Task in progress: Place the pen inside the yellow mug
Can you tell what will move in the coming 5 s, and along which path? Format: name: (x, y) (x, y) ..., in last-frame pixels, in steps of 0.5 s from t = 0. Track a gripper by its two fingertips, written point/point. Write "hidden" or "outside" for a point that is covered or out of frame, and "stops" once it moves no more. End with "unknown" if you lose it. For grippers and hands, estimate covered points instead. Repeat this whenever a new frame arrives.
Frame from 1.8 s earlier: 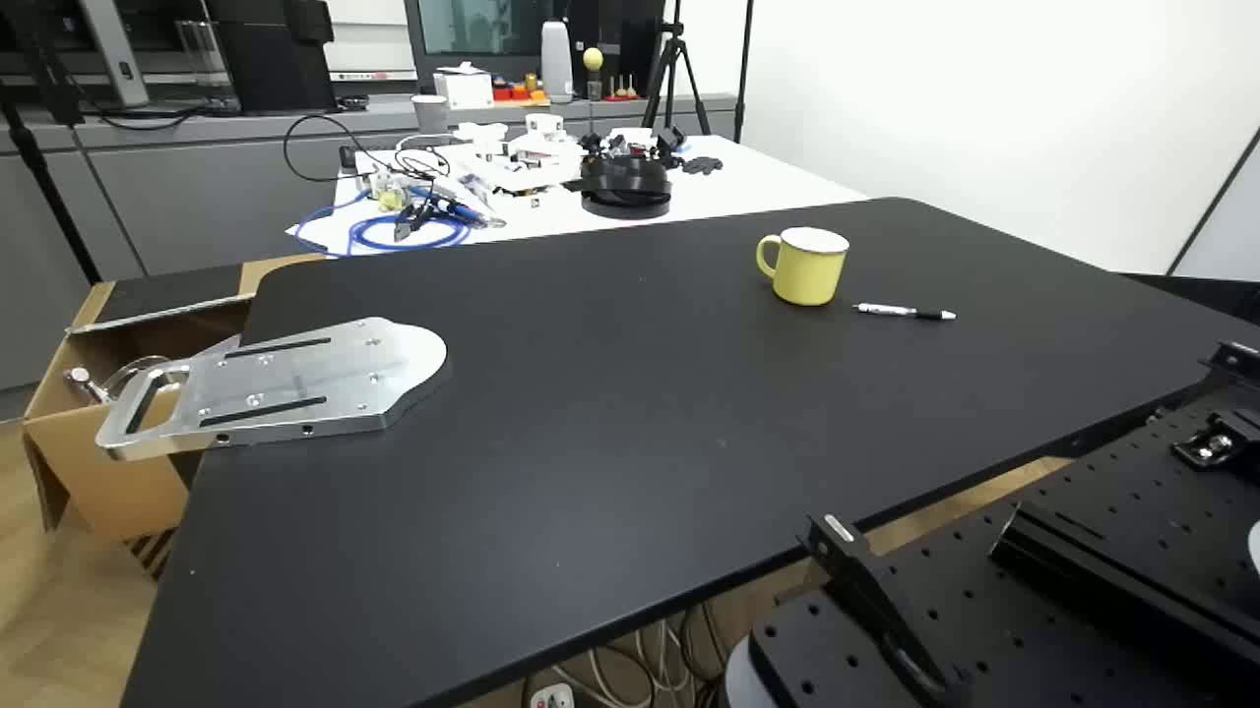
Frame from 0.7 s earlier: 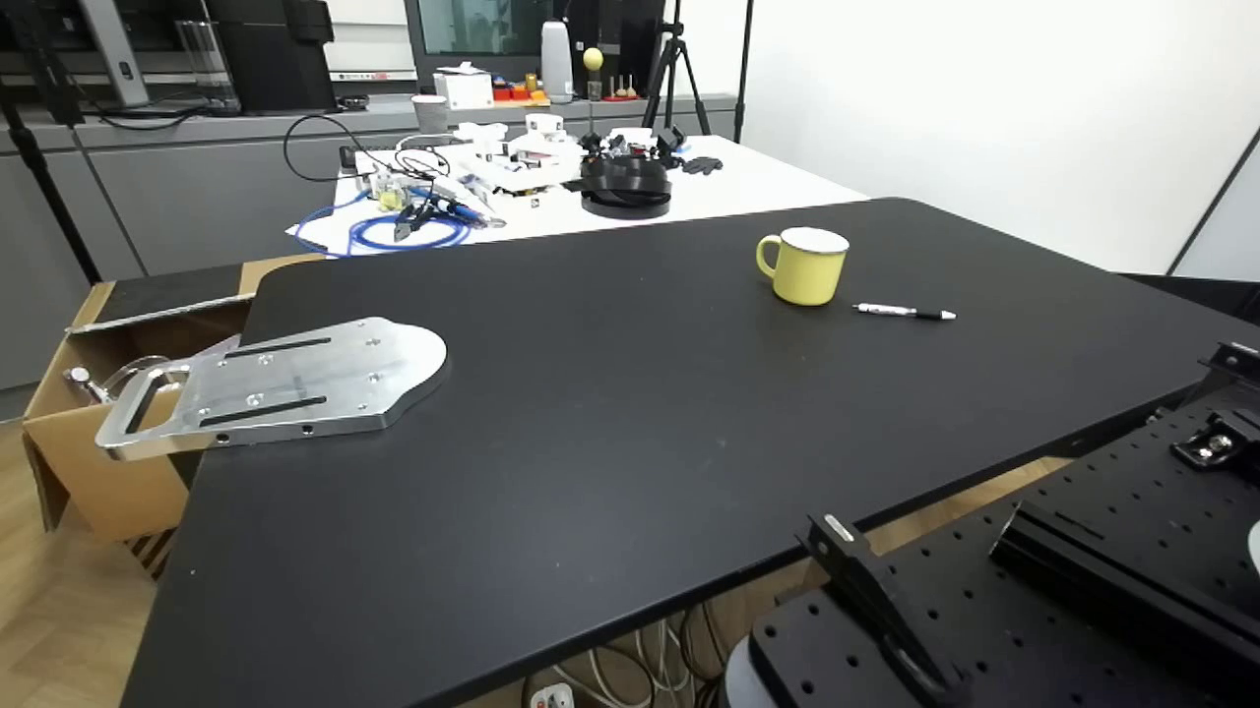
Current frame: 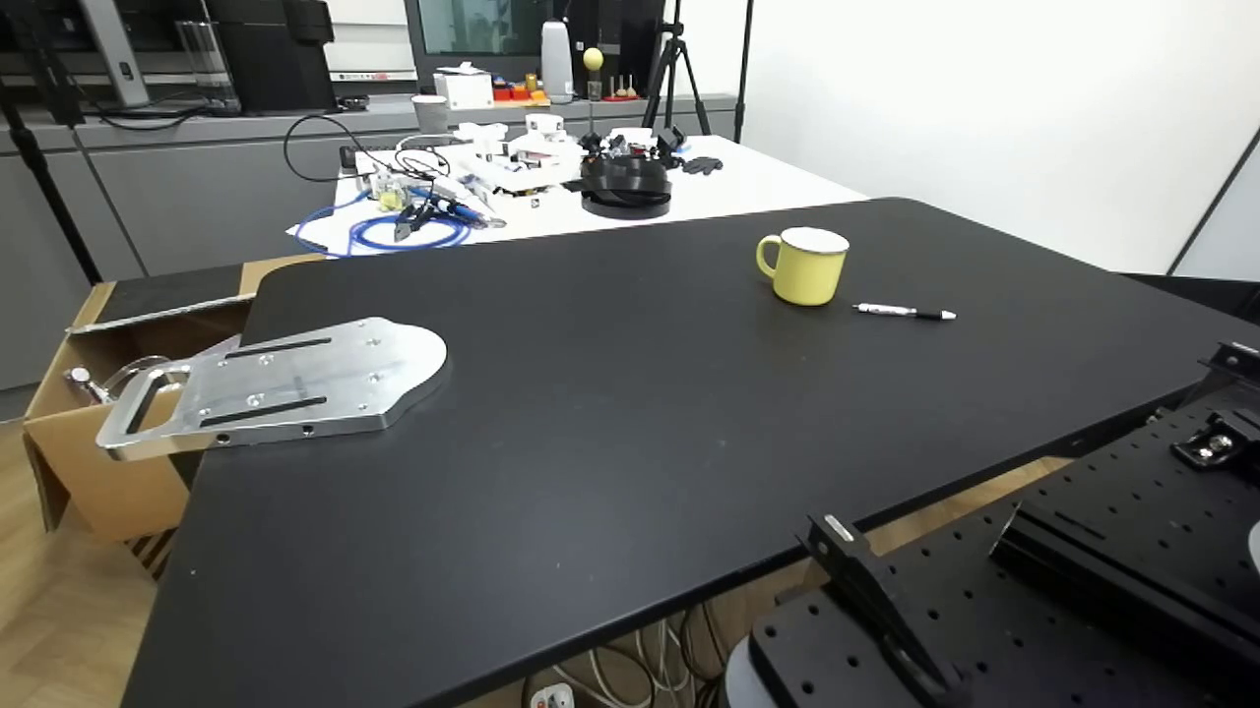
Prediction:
gripper: outside outside (905, 25)/(914, 22) (945, 78)/(961, 91) (938, 125)/(958, 140) (929, 138)/(945, 153) (927, 141)/(944, 156) (922, 174)/(939, 191) (912, 222)/(930, 242) (891, 252)/(906, 277) (882, 278)/(896, 305)

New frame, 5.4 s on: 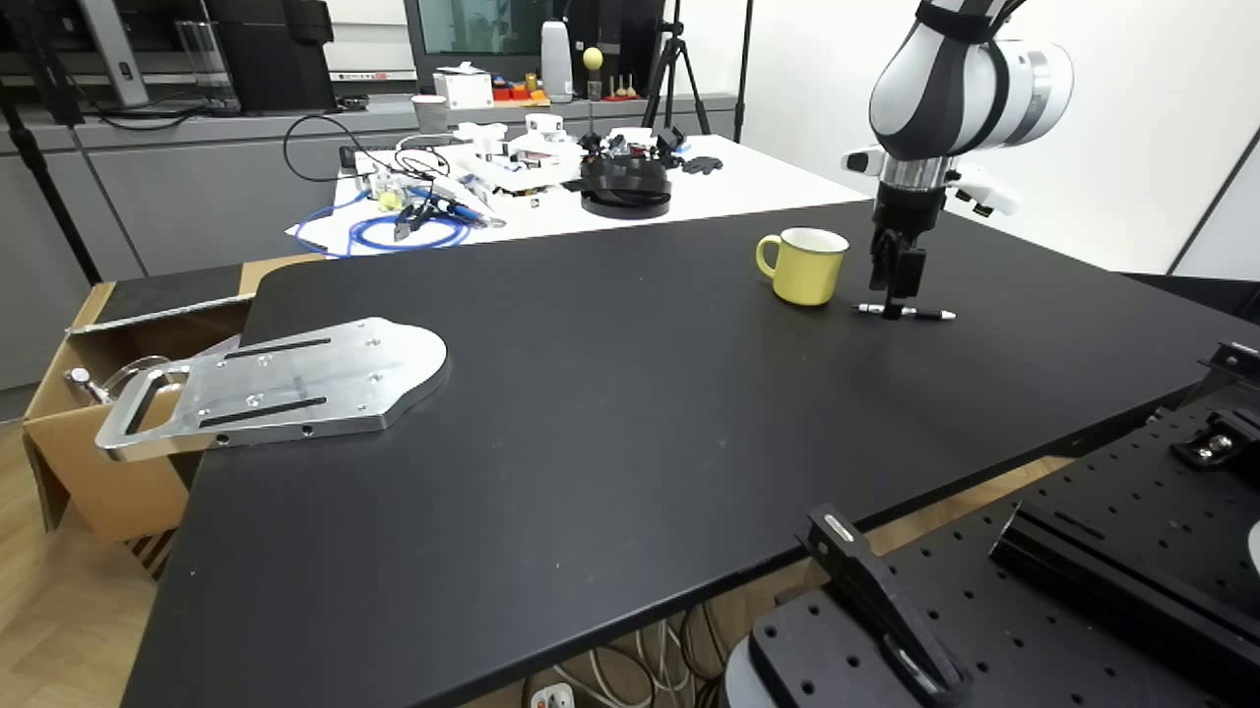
black and white pen: (906, 313) (908, 311) (915, 309) (945, 258) (902, 223) (841, 195) (780, 167) (770, 191) (779, 219) (791, 241) (798, 252)
gripper: (876, 289)/(889, 317) (874, 302)/(881, 319) (885, 305)/(886, 310) (913, 265)/(914, 269) (908, 172)/(908, 175) (821, 146)/(818, 148) (762, 141)/(757, 143) (752, 166)/(746, 168) (764, 196)/(758, 198) (778, 222)/(772, 224) (798, 221)/(780, 230)

